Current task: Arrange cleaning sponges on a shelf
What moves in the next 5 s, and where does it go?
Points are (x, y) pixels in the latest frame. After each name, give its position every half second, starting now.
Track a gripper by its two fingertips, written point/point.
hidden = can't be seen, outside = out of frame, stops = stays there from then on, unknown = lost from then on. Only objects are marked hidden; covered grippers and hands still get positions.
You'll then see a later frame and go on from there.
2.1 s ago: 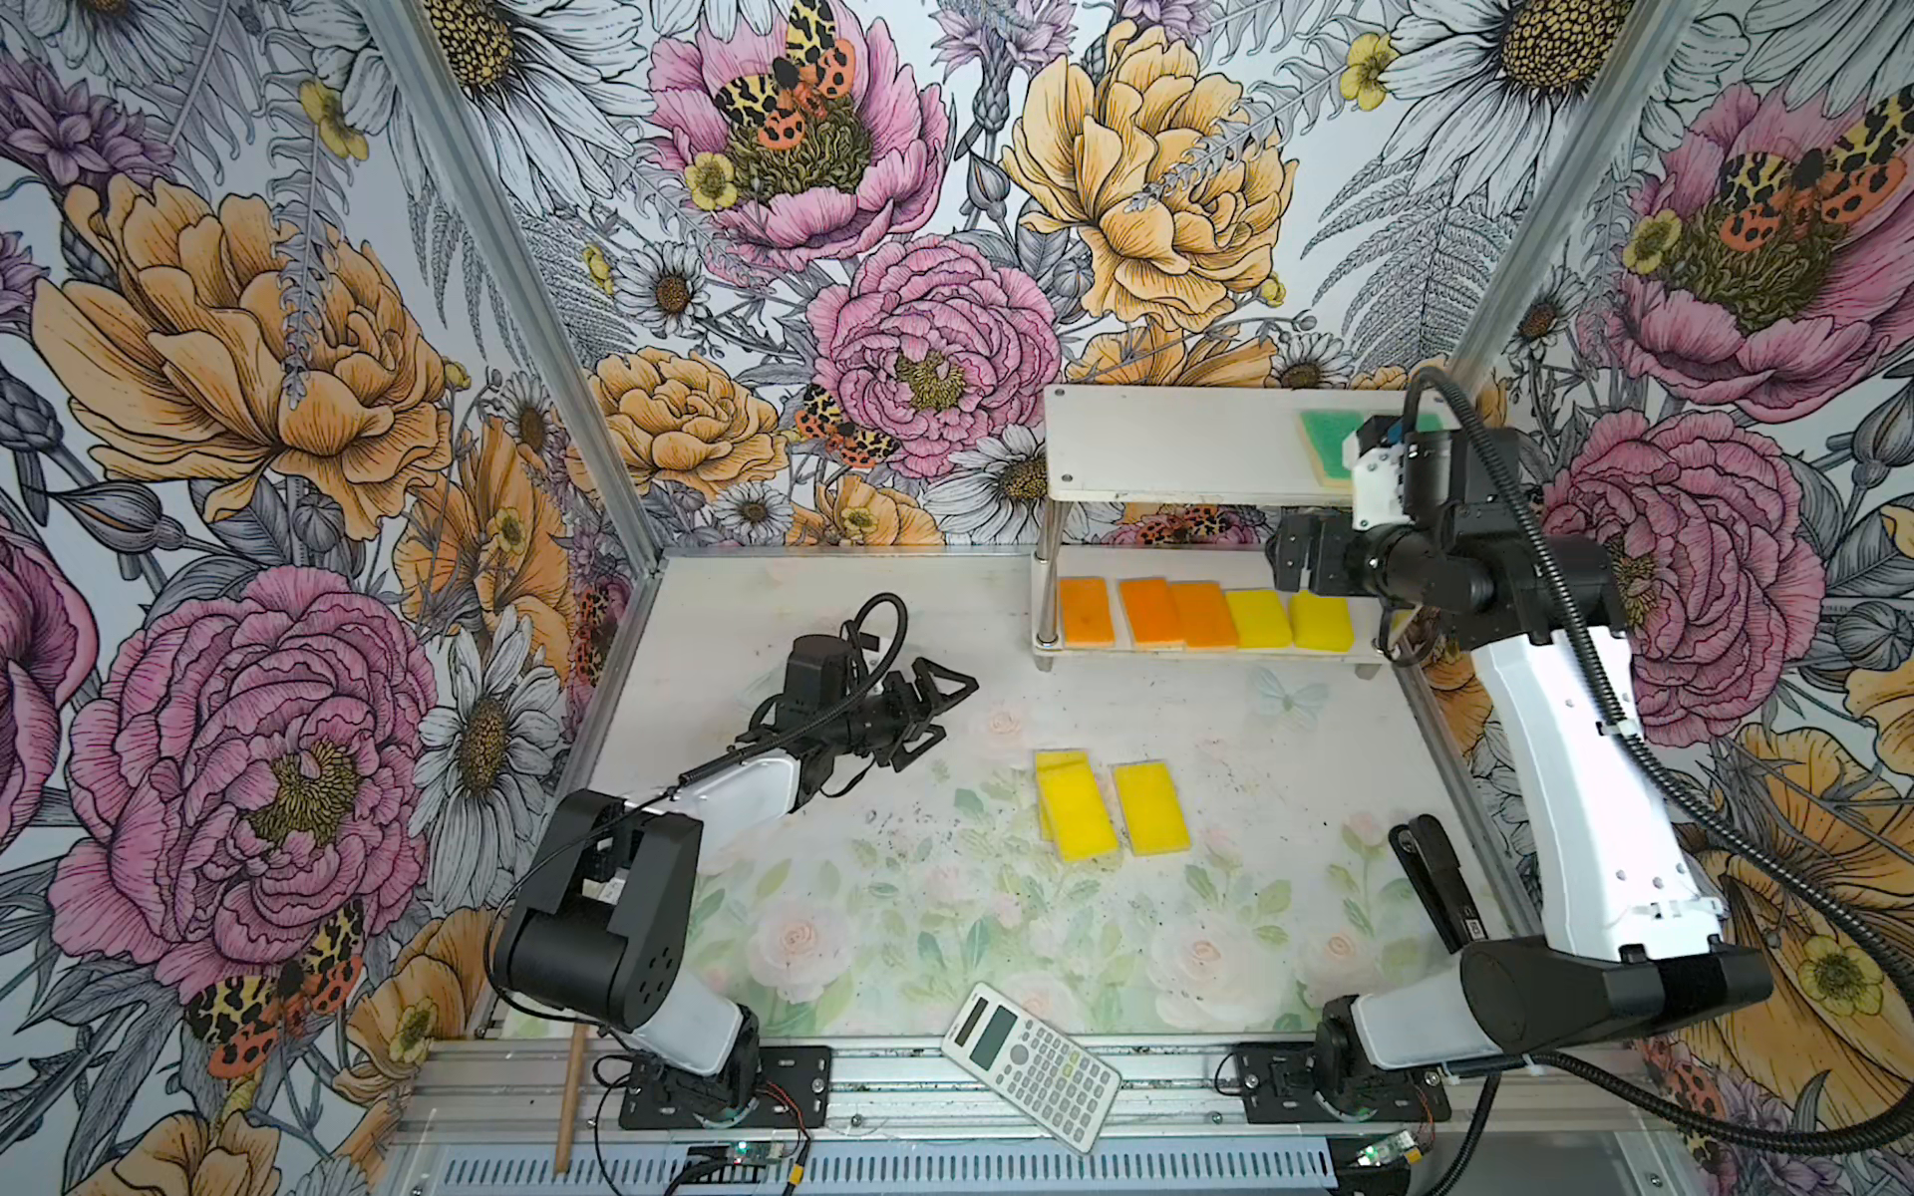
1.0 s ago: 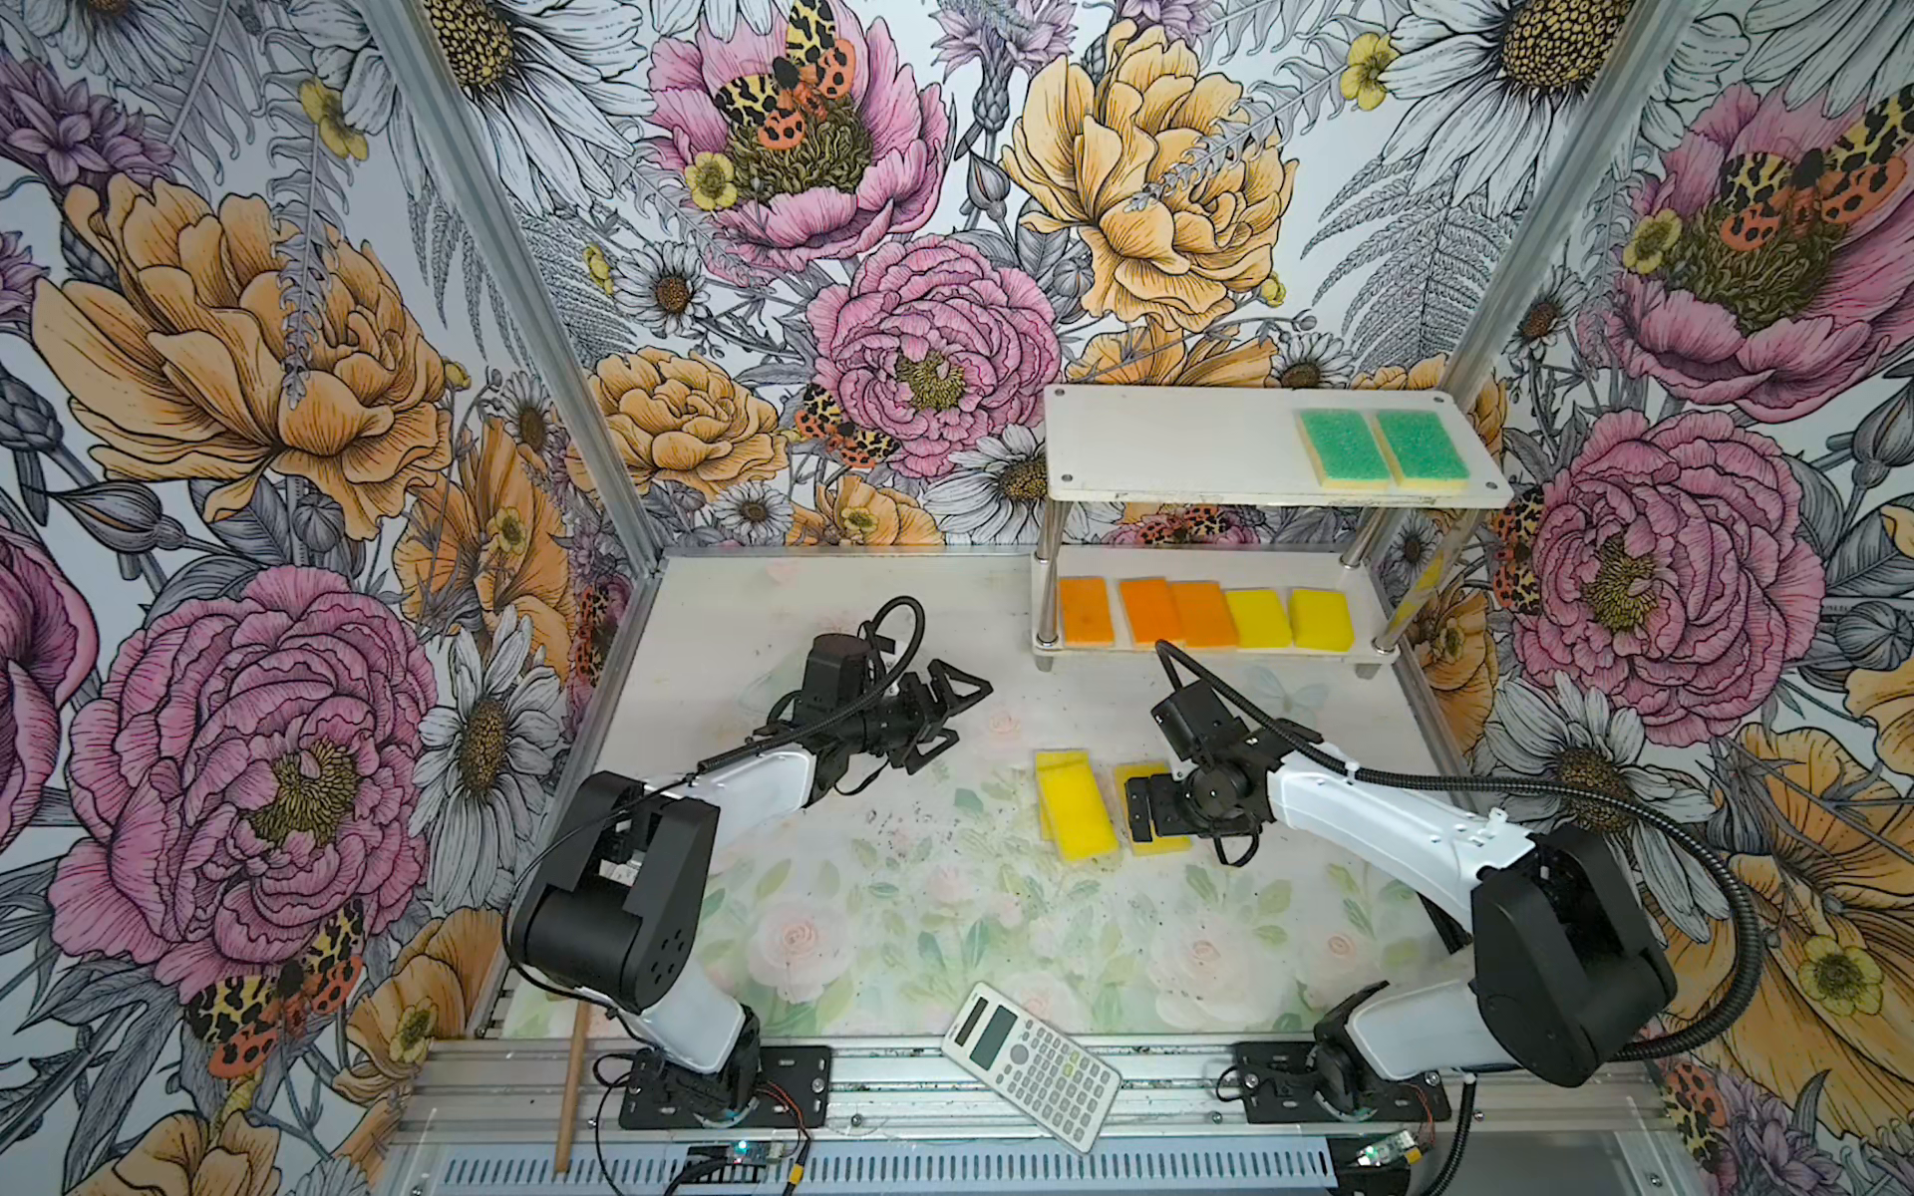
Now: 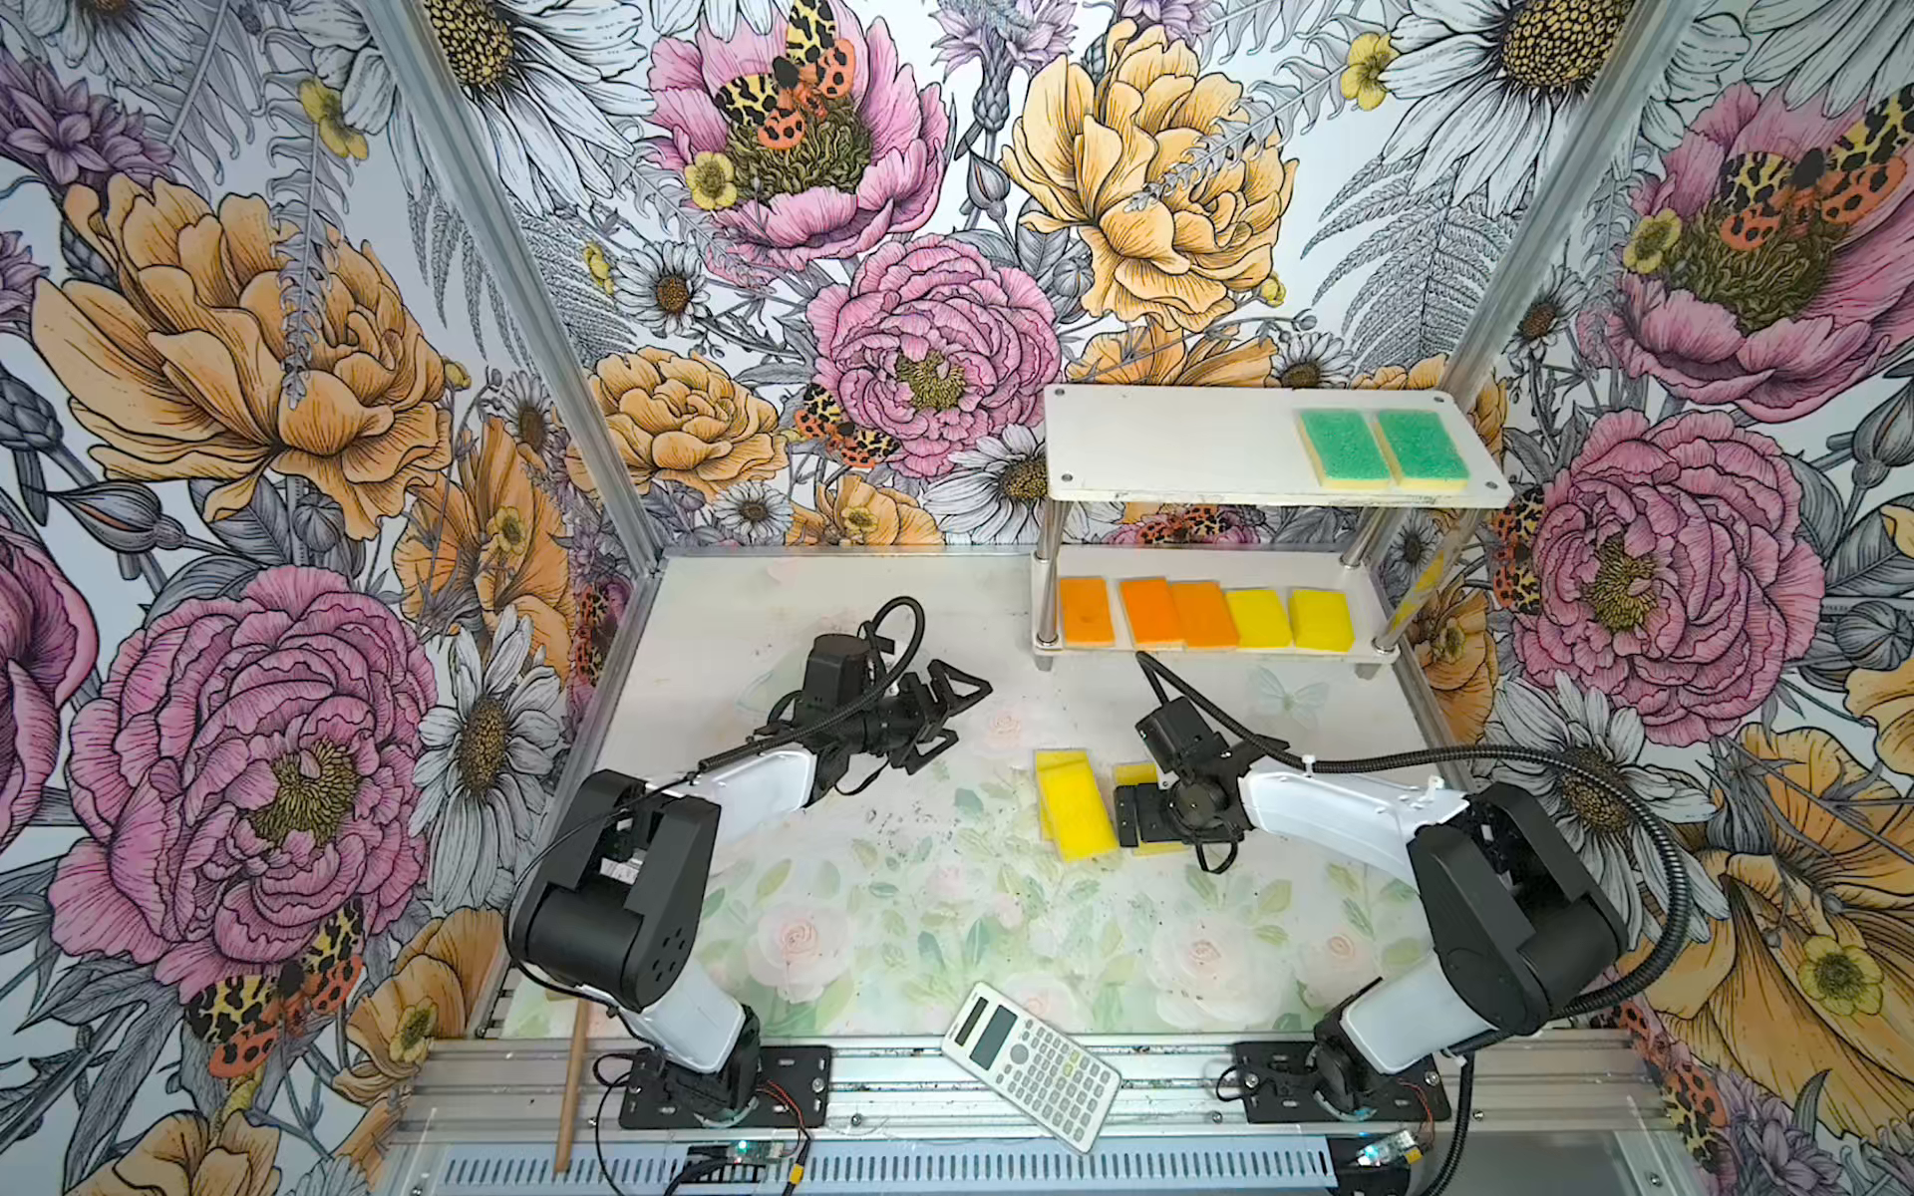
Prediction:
yellow sponge: (1151, 807) (1148, 807) (1142, 806) (1137, 804) (1145, 787) (1163, 701) (1217, 538) (1271, 390) (1291, 380) (1280, 401) (1267, 413)
robot's right gripper: (1121, 828)/(1194, 825) (1113, 824)/(1178, 820) (1109, 830)/(1166, 823) (1118, 828)/(1157, 824) (1128, 832)/(1163, 829) (1149, 745)/(1184, 742) (1214, 568)/(1260, 560) (1259, 427)/(1315, 416) (1280, 416)/(1329, 408) (1268, 435)/(1312, 431) (1252, 449)/(1294, 446)

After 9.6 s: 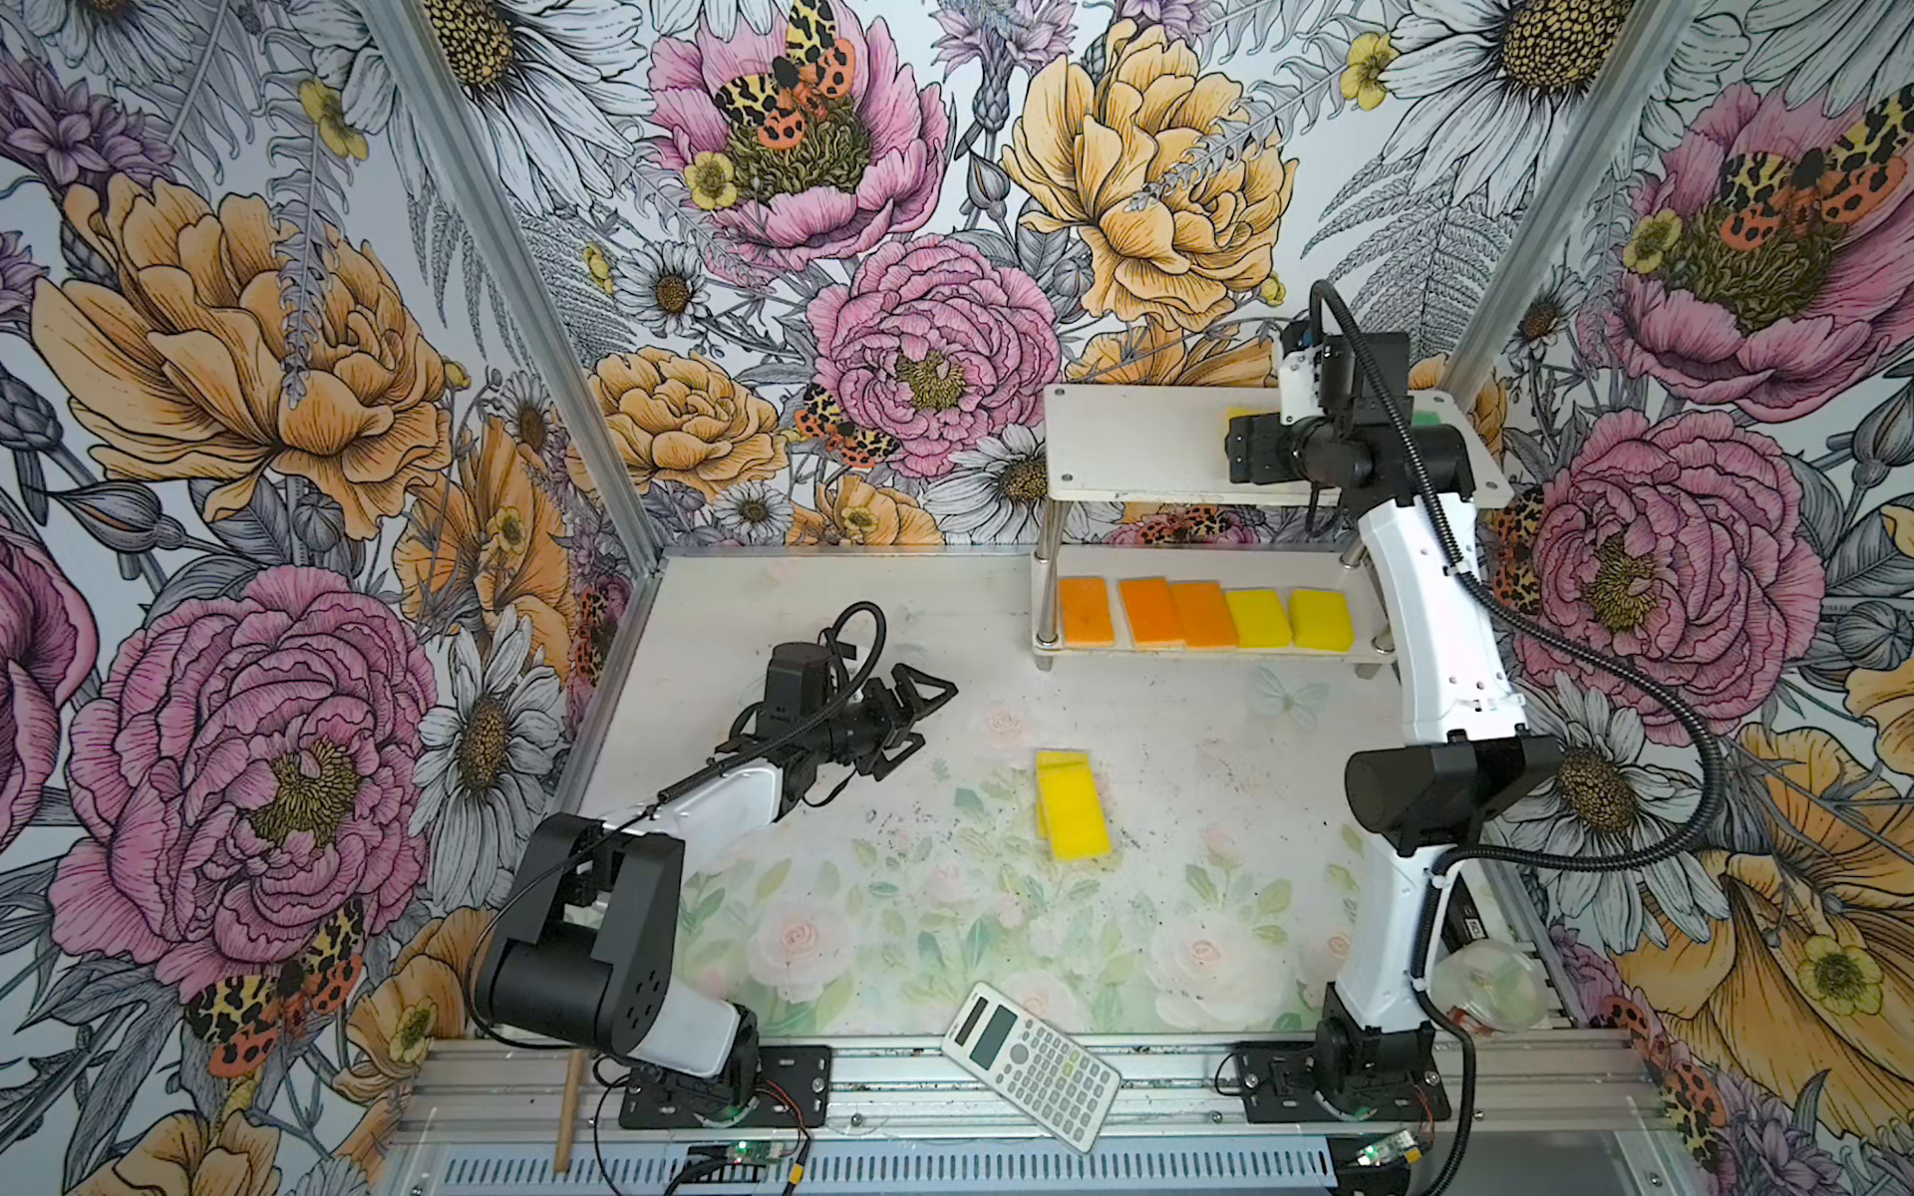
yellow sponge: (1074, 810) (1074, 810) (1074, 810) (1074, 810) (1074, 810) (1074, 810) (1074, 810) (1068, 804) (1061, 796) (1069, 740) (1096, 632)
robot's right gripper: (1232, 443)/(1305, 434) (1242, 441)/(1317, 431) (1237, 428)/(1325, 417) (1198, 525)/(1283, 521) (1099, 759)/(1177, 749) (1051, 805)/(1127, 793) (1045, 828)/(1118, 813) (1047, 849)/(1103, 833) (1059, 844)/(1094, 834) (1068, 796)/(1101, 788) (1082, 691)/(1118, 682)

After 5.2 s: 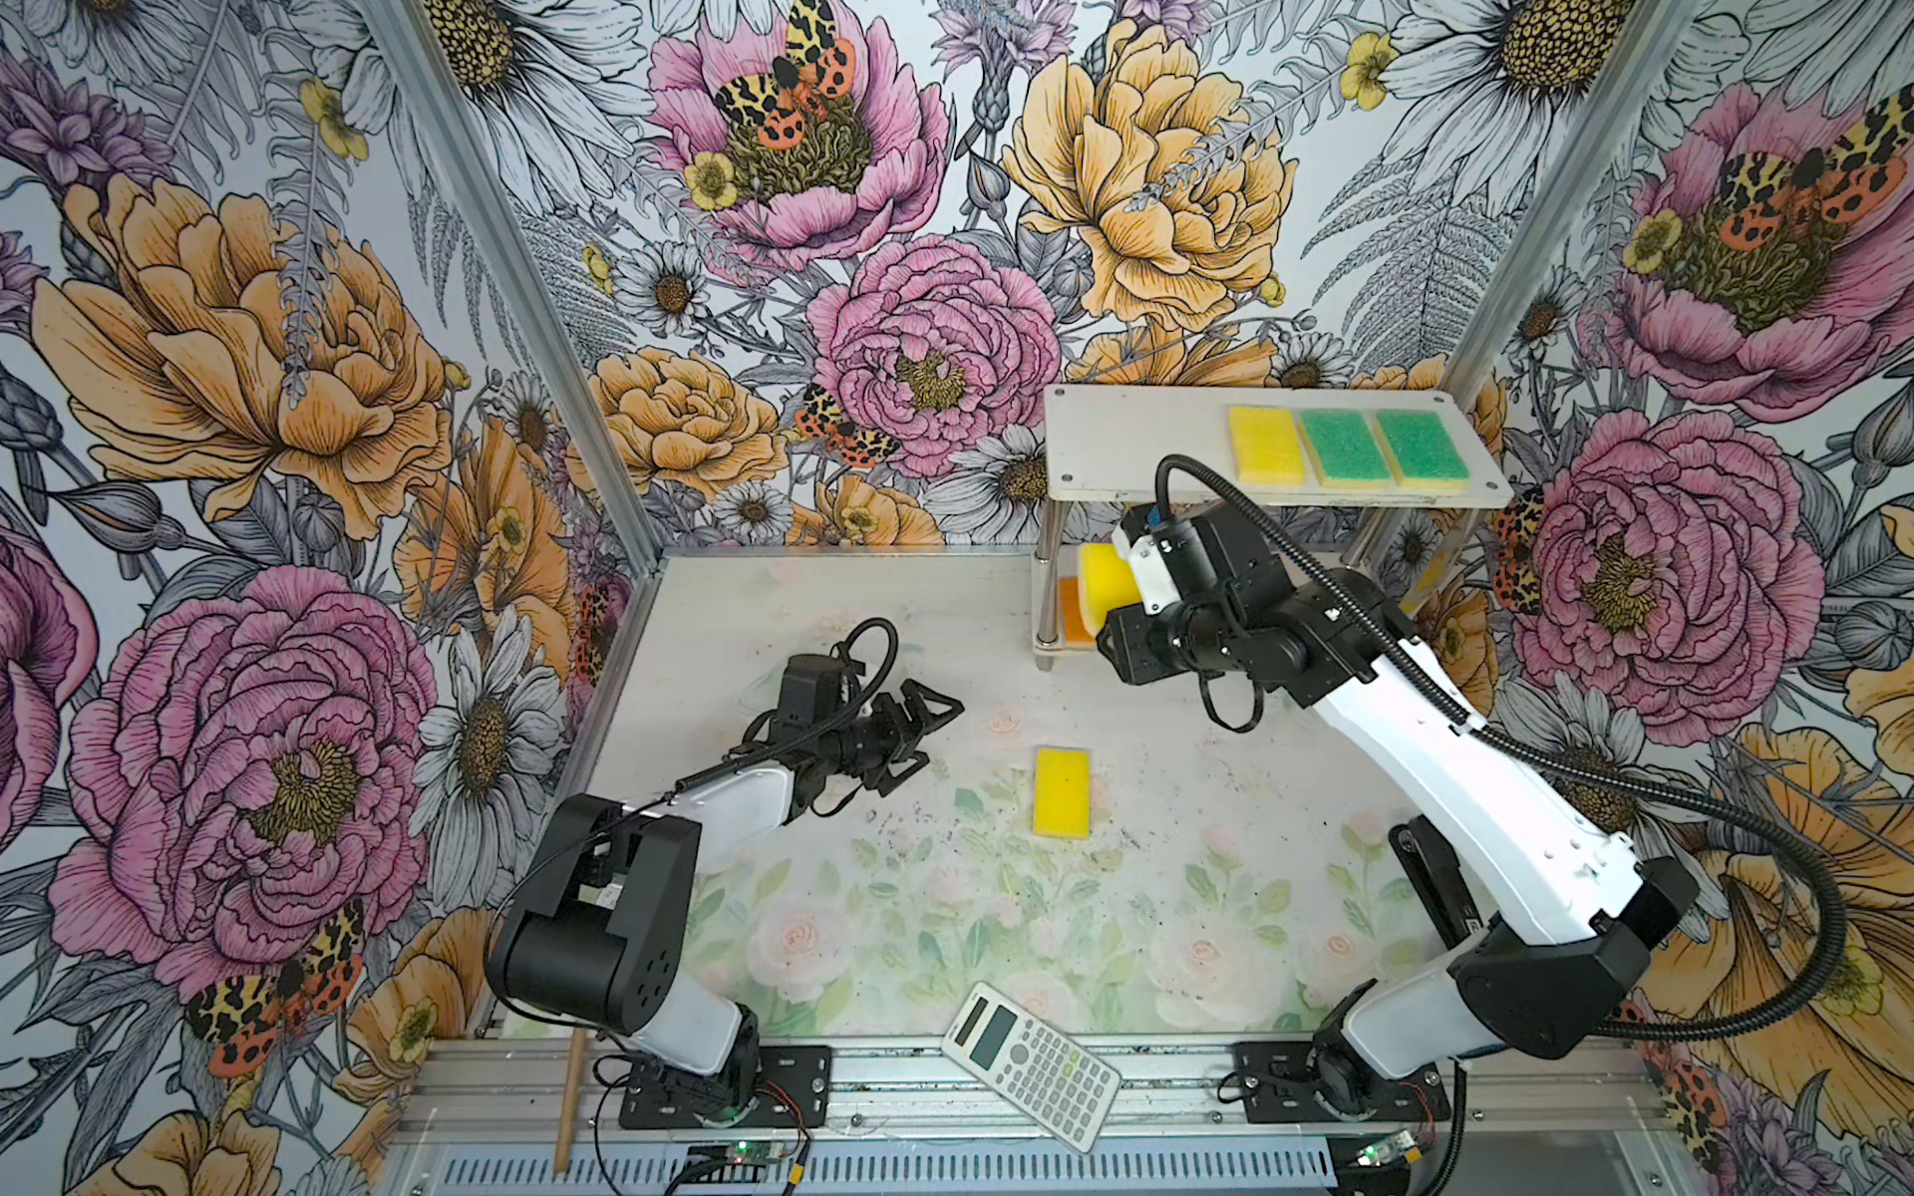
yellow sponge: (1106, 589) (1145, 524) (1183, 459) (1211, 408) (1199, 419) (1196, 437) stops
robot's left gripper: (928, 756)/(961, 708) (928, 755)/(961, 707) (928, 751)/(961, 704) (928, 752)/(960, 705) (928, 753)/(960, 705) (928, 752)/(960, 704) (928, 752)/(960, 704) (928, 753)/(960, 704) (928, 753)/(960, 705) (934, 755)/(968, 708) (940, 778)/(988, 738)
robot's right gripper: (1103, 640)/(1141, 631) (1167, 486)/(1213, 480) (1195, 452)/(1240, 451) (1196, 455)/(1240, 453) (1183, 463)/(1230, 460) (1176, 465)/(1237, 460) (1175, 460)/(1237, 455) (1176, 451)/(1247, 446) (1197, 437)/(1288, 436) (1129, 618)/(1211, 613) (1093, 777)/(1168, 785)

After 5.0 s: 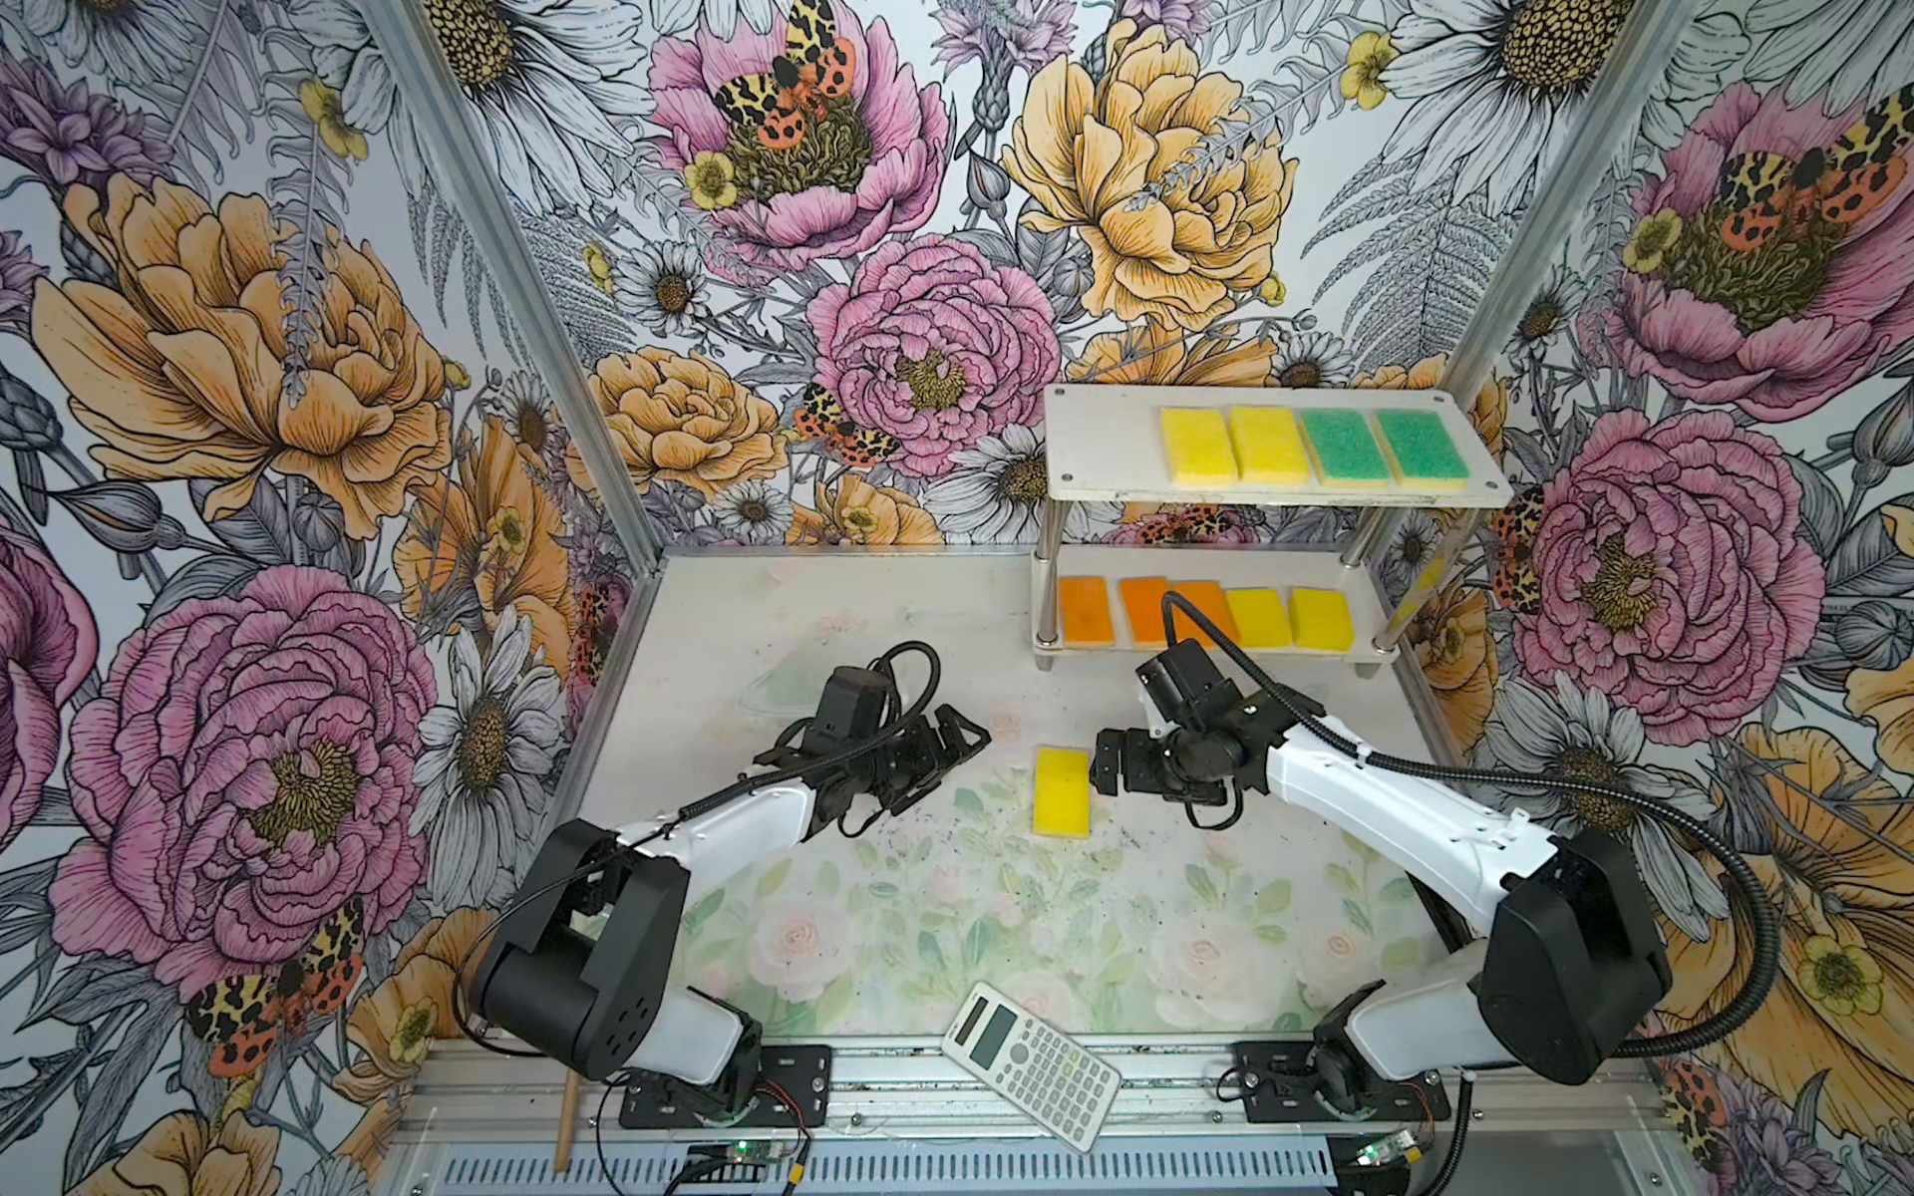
robot's left gripper: (940, 778)/(988, 738) (973, 782)/(1041, 761) (1022, 818)/(1100, 815) (1014, 825)/(1091, 828) (1018, 823)/(1089, 829) (1024, 817)/(1088, 825) (1019, 811)/(1081, 817) (1020, 802)/(1086, 809) (1019, 797)/(1077, 803) (1024, 796)/(1068, 801) (1023, 788)/(1063, 793)
robot's right gripper: (1093, 777)/(1168, 785) (1111, 760)/(1186, 774) (1152, 768)/(1228, 786) stops

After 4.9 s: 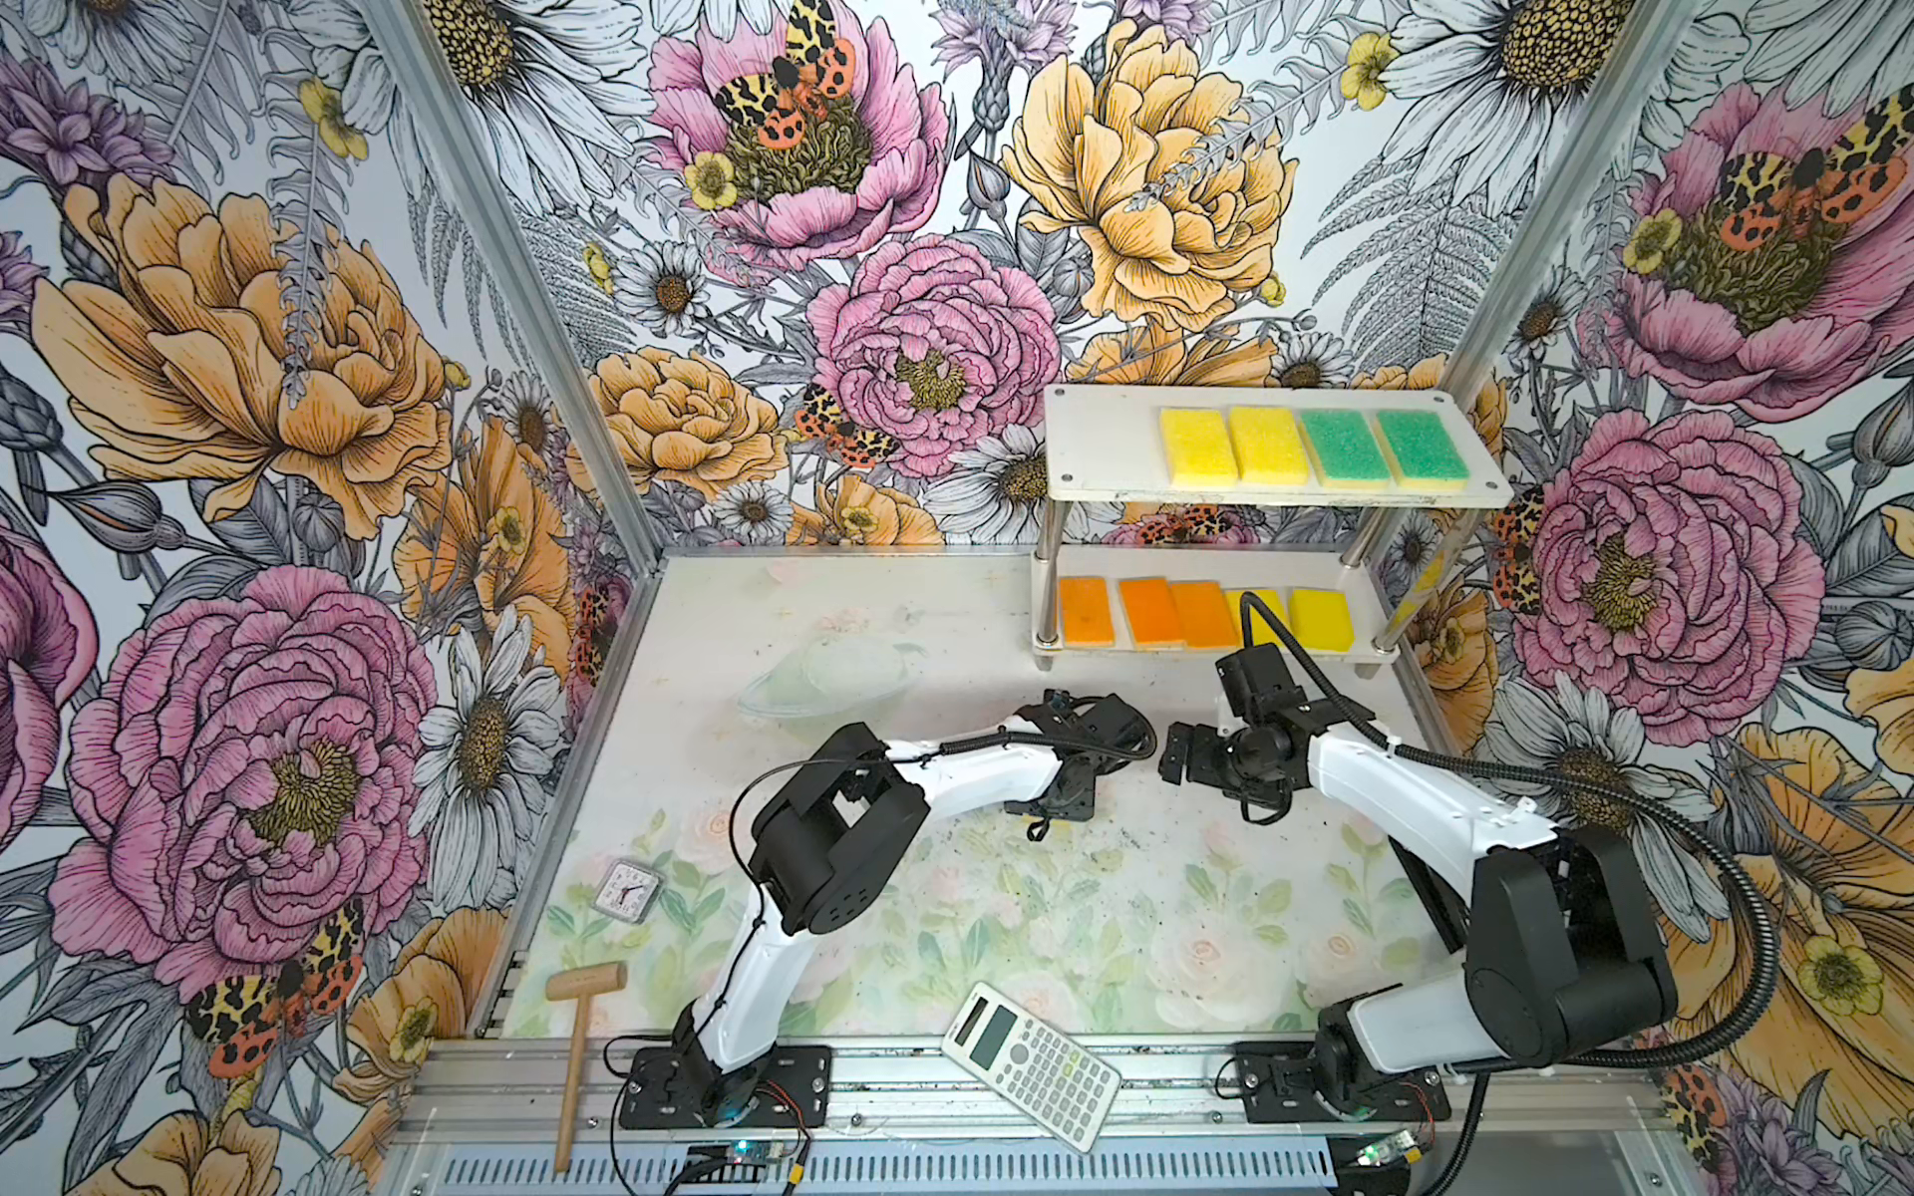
robot's left gripper: (1023, 793)/(1064, 797) (1032, 738)/(1078, 740) (1049, 650)/(1099, 652) (1092, 535)/(1149, 537) (1082, 475)/(1137, 476) (1071, 436)/(1127, 435) (1078, 435)/(1133, 433) (1065, 421)/(1120, 415) (1079, 435)/(1135, 431) stops

